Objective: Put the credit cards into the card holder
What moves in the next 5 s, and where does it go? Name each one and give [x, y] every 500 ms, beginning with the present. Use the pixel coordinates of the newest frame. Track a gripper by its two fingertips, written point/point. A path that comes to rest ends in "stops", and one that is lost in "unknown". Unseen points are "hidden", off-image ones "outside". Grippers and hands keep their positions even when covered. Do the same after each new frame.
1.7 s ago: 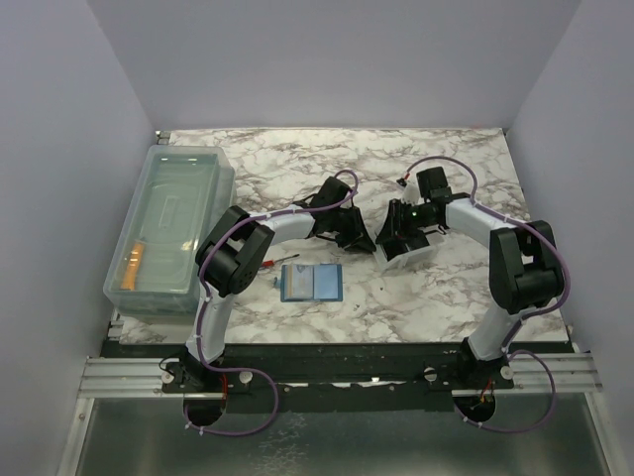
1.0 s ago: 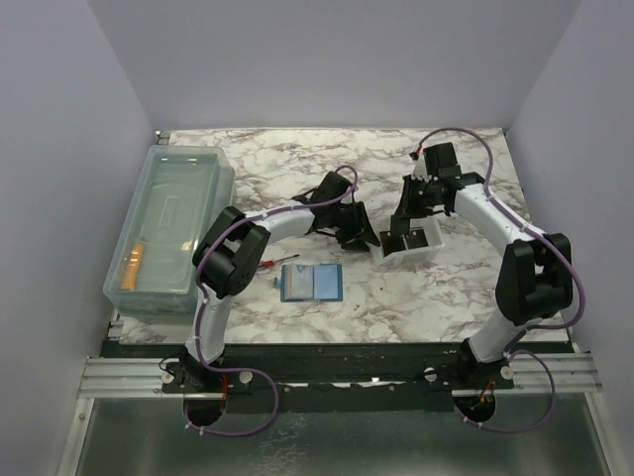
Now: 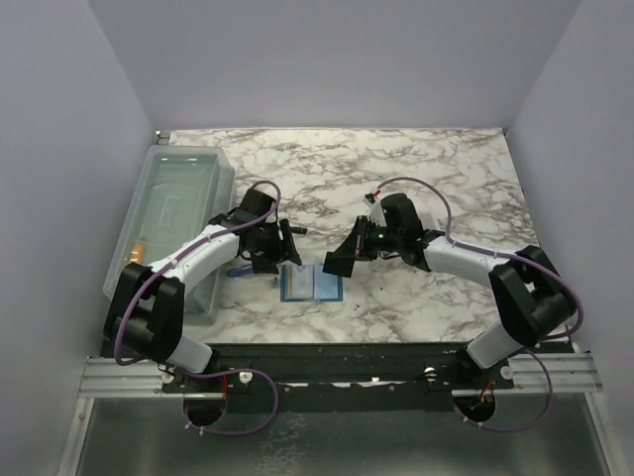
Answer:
black credit card: [339, 264] [341, 239] [344, 214] [345, 222] [344, 235] [341, 239] [335, 262] [328, 274] [328, 279] stops
robot's left gripper: [279, 270]/[301, 262] [310, 252]/[325, 242] [325, 216]/[329, 206] [333, 212]/[333, 211] [336, 229]/[336, 229] [323, 231]/[332, 224] [275, 277]/[295, 266] [275, 287]/[293, 279] stops
robot's right gripper: [334, 254]/[334, 254] [332, 234]/[332, 234] [341, 200]/[341, 200] [341, 207]/[341, 208] [344, 240]/[346, 241] [343, 246]/[343, 246] [336, 265]/[336, 265] [329, 279]/[329, 279] [330, 283]/[330, 283] stops

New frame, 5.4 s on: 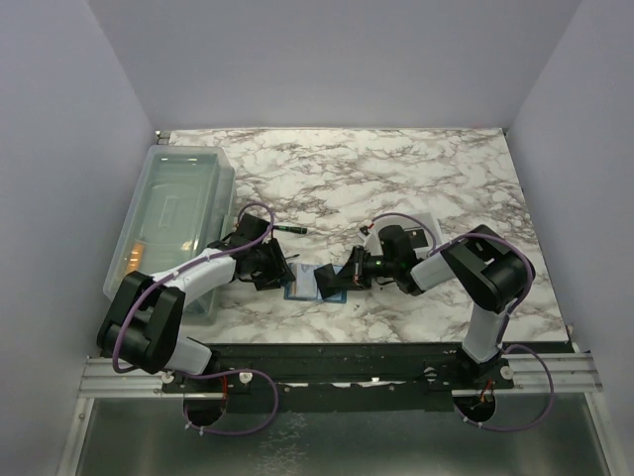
black credit card: [327, 281] [327, 283] [324, 283] [324, 280] [322, 277] [318, 274] [316, 274] [314, 275] [311, 275] [309, 276] [306, 276]
robot's left gripper: [279, 285]/[293, 278] [273, 291]/[291, 282] [279, 289]/[296, 280] [284, 288]/[293, 283] [286, 289]/[294, 285] stops
robot's right gripper: [328, 285]/[328, 285] [329, 288]/[329, 288] [326, 288]/[326, 288] [325, 284]/[325, 284] [322, 280]/[322, 280] [314, 278]/[316, 279] [318, 275]/[327, 277] [318, 278]/[324, 279] [313, 279]/[324, 280] [312, 282]/[324, 281] [301, 286]/[315, 280]

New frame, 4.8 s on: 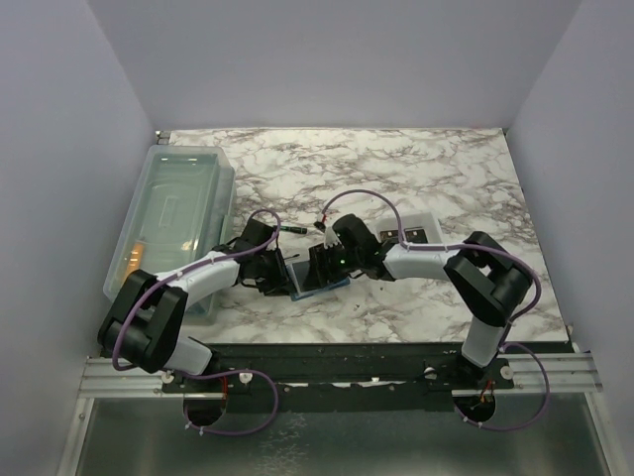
robot's left gripper: [289, 292]/[296, 289] [281, 292]/[293, 286] [307, 257]/[326, 248] [361, 236]/[377, 230] [365, 245]/[377, 240] [367, 251]/[379, 245] [368, 250]/[380, 244] [365, 250]/[377, 244] [367, 249]/[379, 243] [366, 251]/[381, 243] [370, 251]/[385, 243]
robot's right gripper: [304, 286]/[315, 281] [310, 283]/[330, 278] [378, 217]/[403, 222] [393, 231]/[411, 238] [390, 232]/[405, 238] [387, 229]/[400, 235] [389, 234]/[404, 240] [391, 235]/[405, 240] [385, 239]/[393, 244] [396, 235]/[411, 240] [388, 239]/[396, 243]

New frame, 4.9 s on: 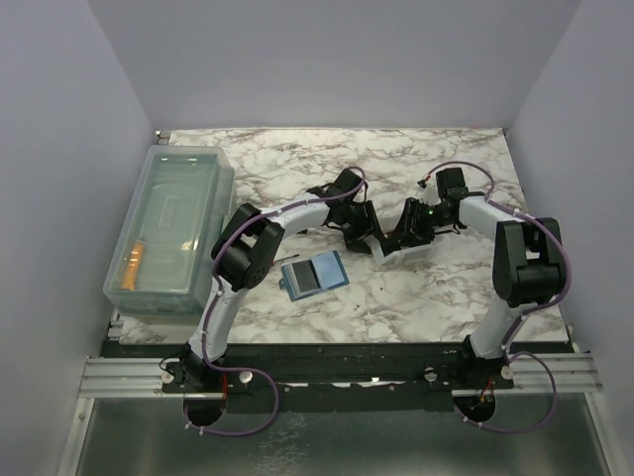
robot's left gripper: [370, 250]/[385, 242] [371, 250]/[380, 245] [366, 249]/[378, 242] [360, 243]/[371, 236] [360, 248]/[372, 240] stops
robot's right gripper: [389, 239]/[399, 243] [382, 233]/[387, 237] [389, 233]/[399, 238] [389, 236]/[403, 243] [397, 225]/[413, 231] [394, 228]/[407, 233] [391, 230]/[406, 235] [388, 230]/[405, 236] [391, 224]/[405, 229] [389, 233]/[403, 237] [383, 233]/[399, 238]

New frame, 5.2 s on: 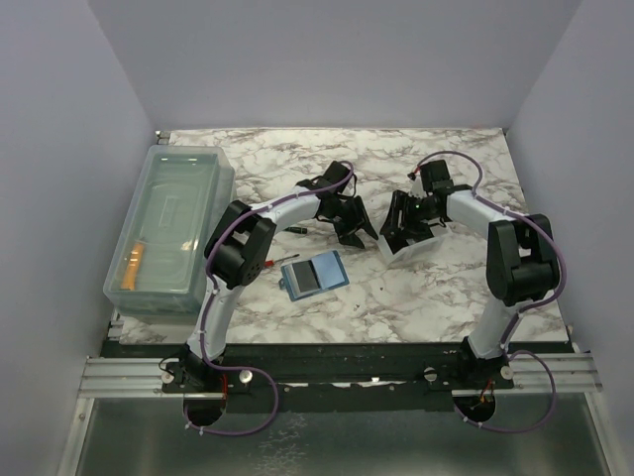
white plastic tray: [412, 237] [413, 237] [413, 236] [414, 236] [414, 236] [414, 236] [414, 237] [414, 237] [415, 238] [412, 247] [411, 250]
robot's right gripper: [384, 233]/[400, 238] [384, 230]/[400, 236] [386, 228]/[404, 235] [389, 228]/[409, 235] [395, 227]/[411, 234] [392, 231]/[402, 235] [390, 229]/[392, 230] [383, 230]/[390, 234] [380, 234]/[390, 240] stops

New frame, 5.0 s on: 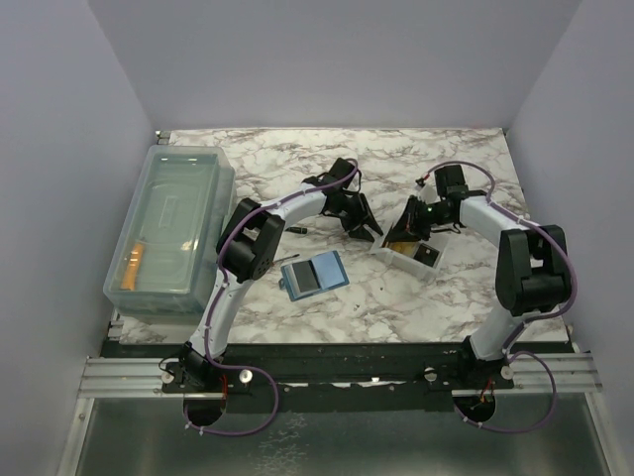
gold credit card: [397, 243] [396, 236] [400, 235] [405, 232] [414, 224] [400, 209] [343, 196] [331, 195] [325, 198] [322, 250] [314, 275]
robot's left gripper: [373, 239]/[381, 233] [374, 243]/[382, 237] [372, 245]/[380, 240] [366, 245]/[377, 239] [349, 225]/[365, 218] [333, 229]/[347, 220] [317, 207]/[322, 191] [317, 202]/[320, 191] [319, 201]/[319, 199] [317, 248]/[317, 248] [309, 278]/[309, 278]
robot's right gripper: [387, 239]/[387, 239] [401, 241]/[401, 241] [405, 237]/[405, 237] [410, 234]/[410, 234] [419, 226]/[419, 226] [404, 213]/[404, 213] [351, 200]/[351, 200] [339, 200]/[339, 200] [334, 204]/[334, 204] [330, 240]/[338, 242] [330, 262]/[330, 262]

